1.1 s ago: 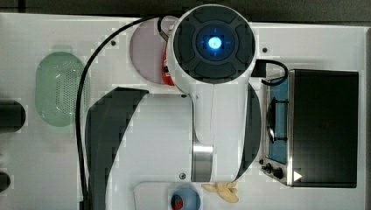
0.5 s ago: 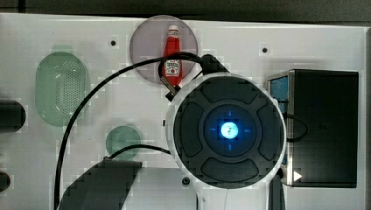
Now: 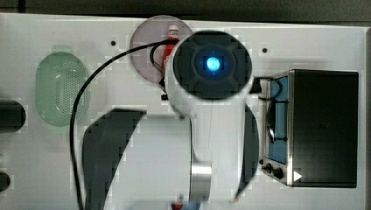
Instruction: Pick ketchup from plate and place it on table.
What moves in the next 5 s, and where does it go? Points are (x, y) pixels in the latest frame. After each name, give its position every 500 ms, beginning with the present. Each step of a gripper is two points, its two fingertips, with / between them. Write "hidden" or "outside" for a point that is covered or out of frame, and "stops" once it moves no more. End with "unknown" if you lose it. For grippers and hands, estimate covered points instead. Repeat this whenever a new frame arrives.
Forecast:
red ketchup bottle: (173, 57) (173, 57) hidden hidden (173, 57) (170, 54) (167, 51) (169, 53) (175, 57) (186, 50) (198, 100)
gripper: (208, 117)/(176, 94) (204, 102)/(175, 86) (196, 86)/(169, 76) (193, 74)/(167, 69) (188, 69)/(164, 66) (185, 73)/(162, 71) (183, 70)/(164, 69) (182, 70)/(165, 69) (189, 67)/(169, 65) (204, 77)/(178, 72) (212, 129)/(192, 121)

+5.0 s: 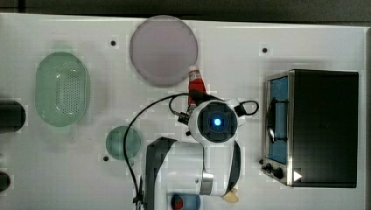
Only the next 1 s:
red ketchup bottle: (199, 104) (193, 109) (188, 113)
gripper: (212, 130)/(192, 122) (205, 134)/(188, 127) (205, 131)/(182, 122)

